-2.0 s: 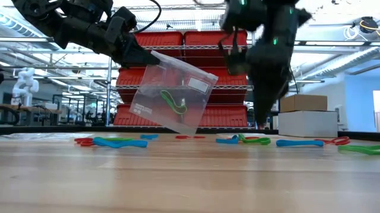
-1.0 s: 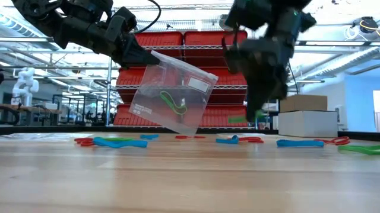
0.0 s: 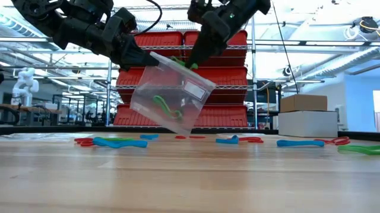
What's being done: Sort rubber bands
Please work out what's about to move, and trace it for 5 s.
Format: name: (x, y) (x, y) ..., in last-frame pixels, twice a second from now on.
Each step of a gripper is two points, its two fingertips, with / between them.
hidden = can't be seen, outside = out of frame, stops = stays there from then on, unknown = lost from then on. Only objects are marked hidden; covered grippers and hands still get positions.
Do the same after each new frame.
clear zip bag: (172, 93) (173, 94) (173, 94) (173, 93) (174, 93) (174, 86) (183, 85) (186, 92) stops
green rubber band: (167, 108) (168, 108) (169, 108) (170, 108) (172, 106) (175, 102) (185, 103) (187, 113) (186, 115) stops
green rubber band: (184, 63) (183, 68) (182, 73) (182, 75) (183, 73) (186, 85) (193, 95) (194, 104) (193, 107) stops
robot's left gripper: (158, 64)/(158, 64) (158, 63)/(158, 63) (158, 64)/(158, 64) (158, 63)/(158, 63) (160, 60)/(160, 60) (161, 56)/(161, 56) (168, 64)/(168, 64) stops
robot's right gripper: (185, 66)/(185, 66) (183, 75)/(183, 75) (184, 57)/(187, 62) (215, 57)/(216, 63) (205, 79)/(208, 84) (197, 67)/(197, 68) (196, 58)/(196, 59) (209, 69)/(211, 73) (281, 61)/(276, 71) (342, 90)/(323, 99) outside/(350, 136)

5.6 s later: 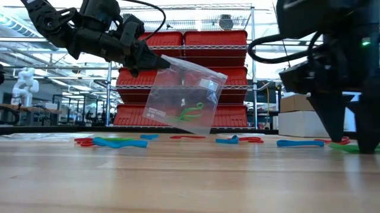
clear zip bag: (185, 95) (185, 95) (185, 95) (185, 95) (185, 95) (184, 95) (185, 94) (184, 93) (187, 92) (183, 88) (179, 84)
green rubber band: (183, 118) (183, 118) (183, 118) (183, 118) (184, 118) (182, 118) (183, 118) (182, 118) (184, 120) (181, 114) (177, 111)
green rubber band: (355, 148) (308, 119) (260, 89) (213, 60) (200, 55) (197, 62) (196, 63) (194, 69) (190, 106) (185, 103) (178, 101)
robot's left gripper: (170, 65)/(170, 65) (170, 65)/(170, 65) (170, 65)/(170, 65) (170, 65)/(170, 65) (170, 65)/(170, 65) (170, 64)/(170, 64) (170, 64)/(170, 64) (170, 63)/(170, 63) (170, 61)/(170, 61) (170, 60)/(170, 60) (158, 49)/(158, 49)
robot's right gripper: (353, 154)/(330, 142) (354, 158)/(346, 156) (306, 106)/(306, 106) (211, 51)/(211, 51) (200, 52)/(200, 52) (197, 65)/(197, 65) (195, 63)/(195, 63) (192, 62)/(192, 62) (191, 41)/(192, 51) (146, 60)/(151, 71) (127, 123)/(142, 125)

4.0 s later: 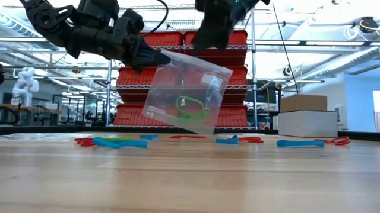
clear zip bag: (187, 92) (183, 88) (179, 84) (173, 82) (173, 82) (173, 83) (175, 78) (170, 79) (162, 85) (171, 84) (175, 85)
green rubber band: (184, 120) (181, 114) (177, 111) (172, 109) (172, 109) (172, 110) (173, 106) (165, 107) (155, 112) (167, 112) (170, 114)
green rubber band: (195, 114) (191, 109) (187, 105) (181, 104) (181, 104) (181, 105) (183, 101) (173, 102) (161, 109) (175, 110) (184, 109)
green rubber band: (190, 106) (185, 103) (178, 101) (169, 100) (169, 100) (168, 102) (170, 98) (162, 98) (153, 102) (164, 103) (169, 106)
green rubber band: (118, 140) (118, 140) (118, 140) (118, 140) (144, 79) (195, 35) (192, 44) (186, 49) (179, 58) (176, 63) (184, 87)
robot's left gripper: (170, 61)/(170, 61) (170, 60)/(170, 60) (158, 49)/(158, 49) (157, 49)/(157, 49) (156, 51)/(156, 51) (155, 51)/(155, 51) (156, 49)/(156, 49) (159, 49)/(159, 49) (160, 50)/(160, 50) stops
robot's right gripper: (191, 41)/(192, 51) (146, 60)/(151, 71) (127, 123)/(142, 125) (129, 141)/(135, 140) (158, 69)/(158, 69) (202, 35)/(202, 35) (195, 43)/(195, 43) (186, 37)/(186, 37) (180, 59)/(180, 59) (171, 51)/(173, 52) (180, 37)/(185, 40)

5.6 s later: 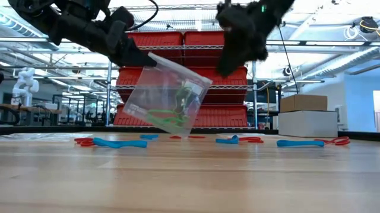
clear zip bag: (168, 95) (175, 88) (176, 94) (171, 89) (176, 87) (173, 87) (177, 84) (201, 78) (215, 72) (219, 67) (221, 65)
green rubber band: (163, 121) (167, 114) (173, 121) (170, 117) (175, 113) (170, 114) (170, 110) (190, 102) (192, 101) stops
green rubber band: (175, 120) (180, 113) (183, 118) (178, 114) (179, 109) (174, 109) (173, 106) (192, 97) (196, 93) stops
green rubber band: (163, 115) (168, 108) (175, 114) (172, 111) (176, 106) (173, 106) (173, 102) (192, 94) (196, 91) stops
green rubber band: (183, 99) (190, 95) (195, 100) (187, 96) (183, 93) (178, 92) (179, 87) (196, 75) (200, 65) (203, 58) (206, 55)
robot's left gripper: (156, 65)/(156, 65) (164, 56)/(164, 56) (169, 57)/(169, 57) (170, 55)/(170, 55) (184, 52)/(184, 52) (184, 51)/(184, 51) (188, 50)/(191, 54) (169, 26)/(170, 25) (179, 28)/(175, 19) (189, 32)/(185, 22) (190, 20)/(185, 12)
robot's right gripper: (215, 74)/(221, 78) (183, 31)/(189, 47) (180, 40)/(186, 59) (181, 47)/(186, 64) (183, 57)/(187, 69) (185, 65)/(185, 66) (188, 56)/(188, 56) (207, 47)/(207, 47) (219, 31)/(219, 31) (225, 21)/(225, 21) (228, 18)/(228, 18)

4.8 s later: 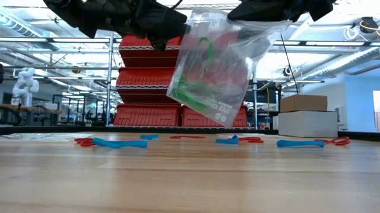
clear zip bag: (220, 65) (221, 64) (221, 63) (224, 68) (213, 80) (204, 90) (202, 92) (196, 94) (194, 93) (190, 88) (181, 96)
green rubber band: (190, 98) (190, 98) (191, 97) (196, 103) (188, 112) (178, 118) (175, 117) (165, 116) (163, 114) (161, 107) (156, 113)
green rubber band: (197, 93) (197, 92) (198, 92) (200, 97) (188, 104) (174, 108) (172, 107) (165, 105) (163, 103) (162, 99) (156, 106)
green rubber band: (197, 91) (197, 90) (198, 90) (200, 94) (191, 102) (178, 109) (177, 109) (169, 109) (168, 107) (167, 102) (161, 109)
green rubber band: (205, 55) (206, 54) (207, 53) (210, 59) (202, 75) (194, 89) (192, 90) (187, 96) (187, 97) (185, 93) (181, 99)
robot's left gripper: (190, 29)/(186, 20) (191, 22)/(186, 15) (202, 24)/(197, 16) (200, 24)/(200, 23) (197, 54)/(197, 54) (189, 49)/(189, 49) (189, 52)/(189, 52) (189, 54)/(189, 54) (189, 54)/(189, 54) (183, 47)/(183, 47) (177, 60)/(177, 60)
robot's right gripper: (228, 18)/(228, 18) (229, 17)/(229, 17) (230, 15)/(230, 15) (230, 18)/(230, 18) (224, 43)/(223, 45) (206, 23)/(205, 36) (186, 41)/(189, 49) (195, 48)/(195, 49) (218, 66)/(218, 66) (240, 79)/(240, 79) (243, 80)/(244, 83)

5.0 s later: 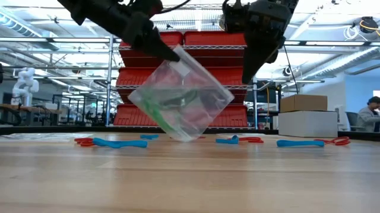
clear zip bag: (181, 96) (155, 101) (127, 112) (131, 123) (135, 133) stops
green rubber band: (156, 113) (137, 110) (117, 121) (126, 131) stops
green rubber band: (156, 106) (138, 103) (118, 118) (128, 130) (132, 132) stops
green rubber band: (161, 109) (143, 106) (121, 119) (131, 130) (135, 132) stops
green rubber band: (181, 99) (159, 102) (129, 115) (134, 130) (140, 132) stops
clear zip bag: (249, 136) (249, 136) (249, 136) (249, 136) (249, 136) (249, 136) (249, 136) (250, 136) (243, 126) (229, 109) (216, 91)
robot's left gripper: (177, 60)/(177, 60) (156, 70)/(156, 70) (132, 94)/(132, 94) (119, 111)/(121, 113) (115, 86)/(116, 89) (112, 78)/(111, 80) (119, 73)/(120, 74) (120, 72)/(120, 74) (120, 72)/(121, 74) (128, 71)/(128, 74) (161, 52)/(160, 49)
robot's right gripper: (243, 80)/(244, 83) (244, 79)/(244, 84) (239, 81)/(240, 85) (229, 79)/(231, 83) (229, 78)/(230, 82) (257, 109)/(253, 104) (254, 127)/(250, 118) (256, 131)/(252, 124) (254, 141)/(253, 136) (241, 116)/(241, 116) (222, 60)/(222, 60)

